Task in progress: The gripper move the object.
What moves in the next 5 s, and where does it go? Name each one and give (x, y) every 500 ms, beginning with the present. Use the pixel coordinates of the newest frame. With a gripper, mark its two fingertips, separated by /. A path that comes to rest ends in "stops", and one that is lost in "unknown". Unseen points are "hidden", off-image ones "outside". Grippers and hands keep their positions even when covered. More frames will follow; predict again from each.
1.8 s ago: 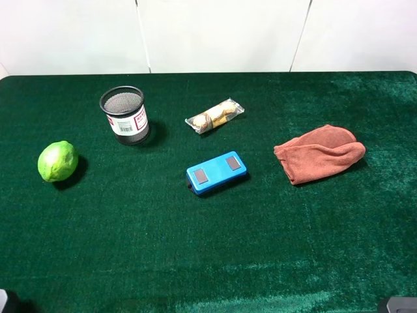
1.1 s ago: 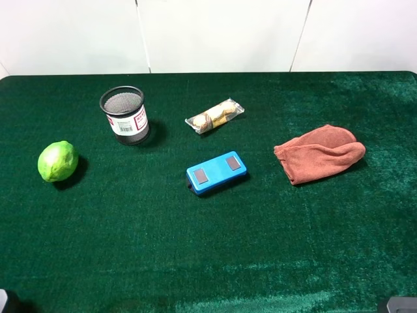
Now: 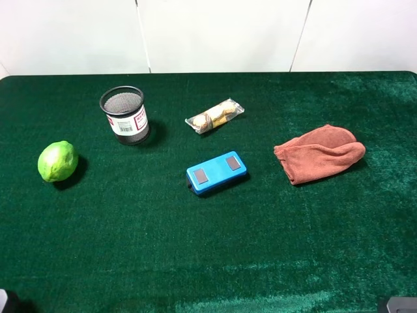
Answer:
green lime: (58, 161) (58, 161) (58, 161) (58, 161) (58, 161) (58, 161) (58, 161) (58, 161) (59, 163) (54, 158) (44, 149)
black robot gripper: outside outside outside outside outside (45, 148)/(11, 145) (79, 160)/(33, 155) (87, 167)/(42, 159) (81, 167)/(44, 160) (76, 162)/(39, 155) (69, 154)/(30, 147)

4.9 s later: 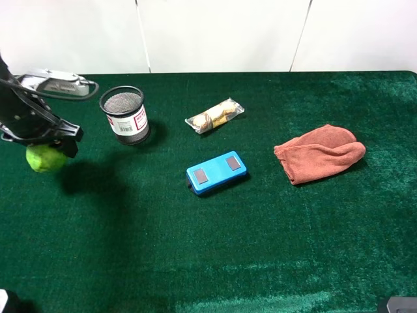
green lime: (48, 151) (24, 136) (29, 118) (73, 123) (129, 143) (185, 163) (220, 188) (231, 207) (237, 216) stops
black robot gripper: (72, 156)/(34, 149) (53, 143)/(10, 134) (61, 127)/(14, 116) (104, 132)/(60, 116) (157, 153)/(118, 132) (209, 174)/(176, 147) (240, 200)/(212, 171) (249, 217)/(223, 190) (254, 226)/(227, 198) (258, 231)/(224, 194) (263, 228)/(221, 186)

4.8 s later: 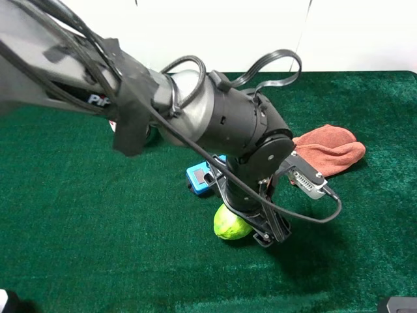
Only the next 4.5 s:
black robot gripper: (261, 233)/(222, 192) (266, 220)/(220, 177) (253, 197)/(198, 145) (201, 170)/(133, 108) (130, 138)/(38, 85) outside outside outside outside outside

